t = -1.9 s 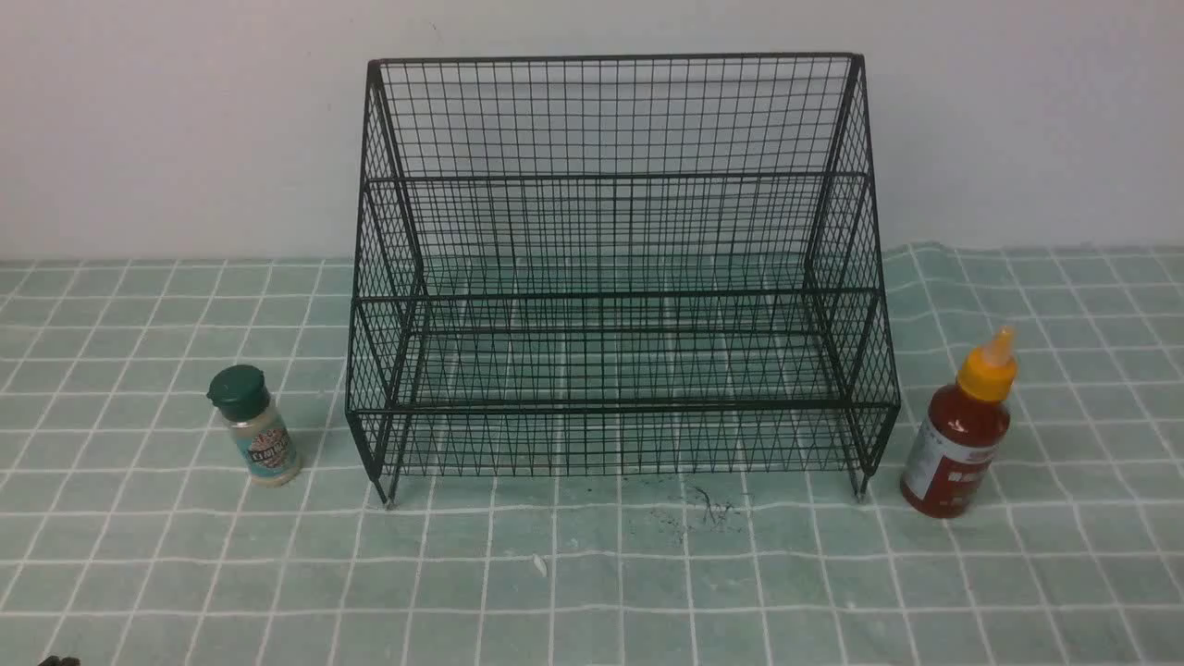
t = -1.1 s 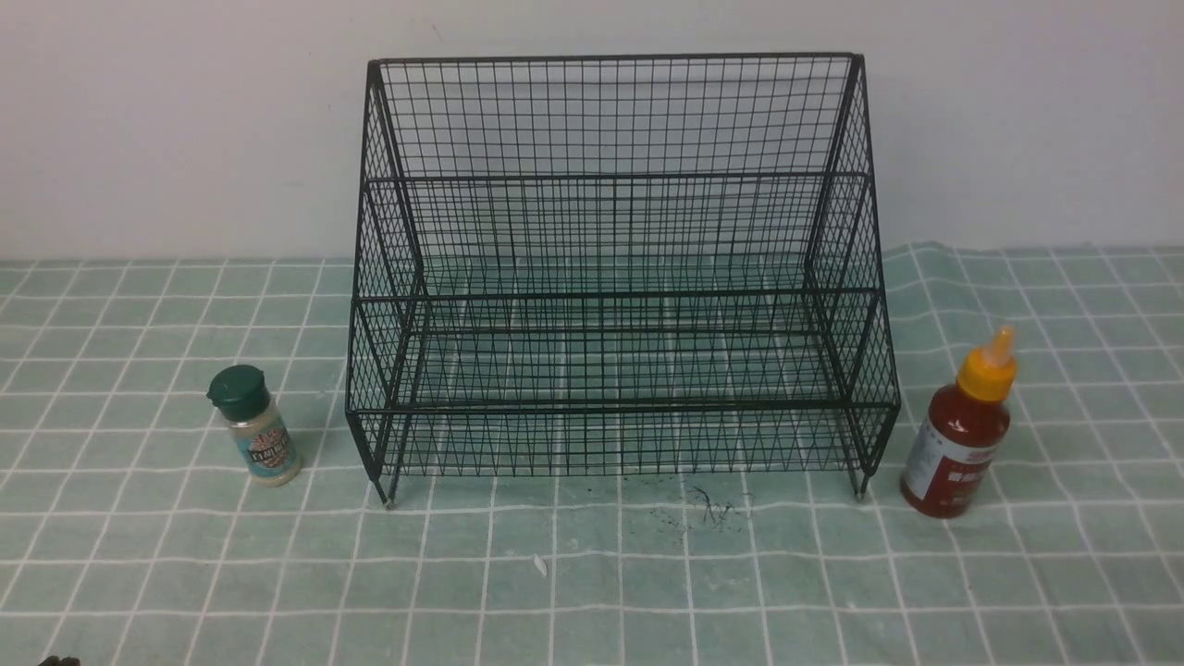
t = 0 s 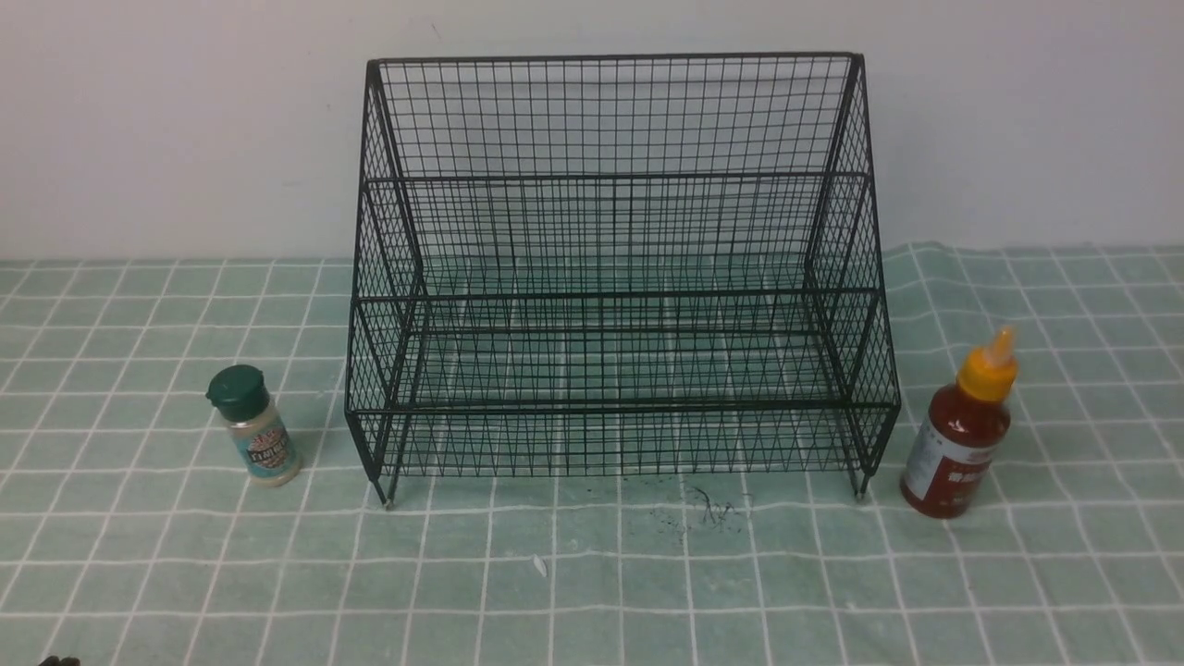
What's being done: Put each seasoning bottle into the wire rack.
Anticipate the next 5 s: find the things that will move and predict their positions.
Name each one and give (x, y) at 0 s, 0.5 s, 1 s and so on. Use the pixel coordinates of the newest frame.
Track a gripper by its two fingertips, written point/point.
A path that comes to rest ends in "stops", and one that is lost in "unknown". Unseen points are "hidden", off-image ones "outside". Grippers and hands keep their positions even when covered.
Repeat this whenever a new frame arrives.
red sauce bottle with yellow cap: (960, 433) (960, 433) (977, 415) (1019, 370) (930, 280) (821, 327) (811, 360) stops
robot's right gripper: outside (1054, 321)/(1141, 326) (932, 387)/(1013, 384) (1019, 330)/(1067, 325) (920, 208)/(967, 198) (809, 294)/(850, 284) (789, 321)/(852, 304) outside outside outside outside

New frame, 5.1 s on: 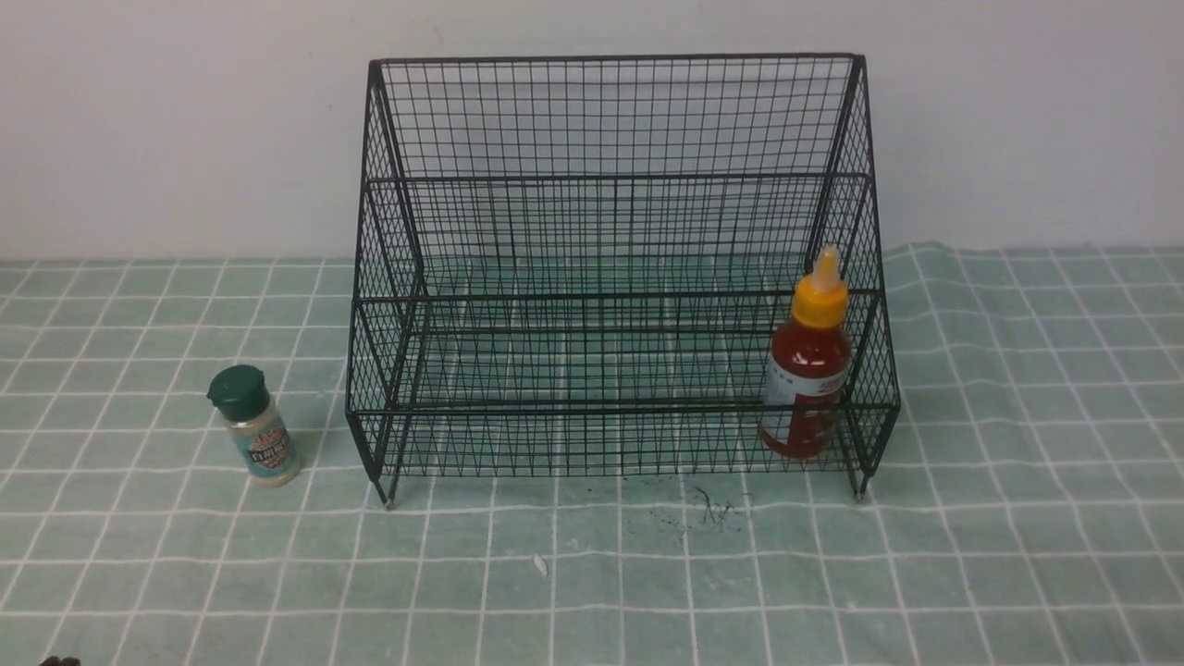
seasoning shaker with green cap: (255, 426) (255, 426) (255, 426) (255, 426) (255, 426) (255, 426) (255, 426) (244, 421) (305, 376) (426, 320) (440, 396)
robot's left gripper: outside outside outside outside (93, 530)/(93, 530) (151, 386)/(163, 387) (195, 357)/(284, 373) (239, 399)/(286, 409) (179, 220)/(239, 235) (411, 283)/(459, 300) (431, 366)/(474, 383)

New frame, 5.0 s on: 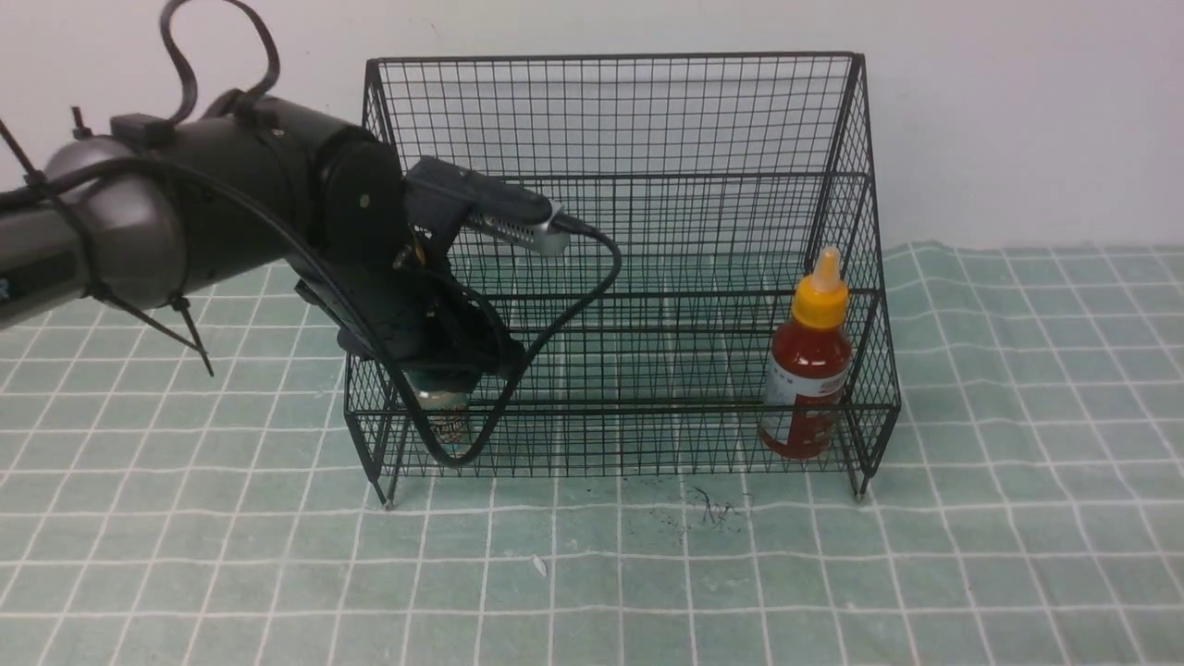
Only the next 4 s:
robot's left gripper: (431, 366)/(474, 383) (398, 262)/(452, 279) (159, 78)/(159, 78) (96, 364)/(96, 364) outside outside outside stops

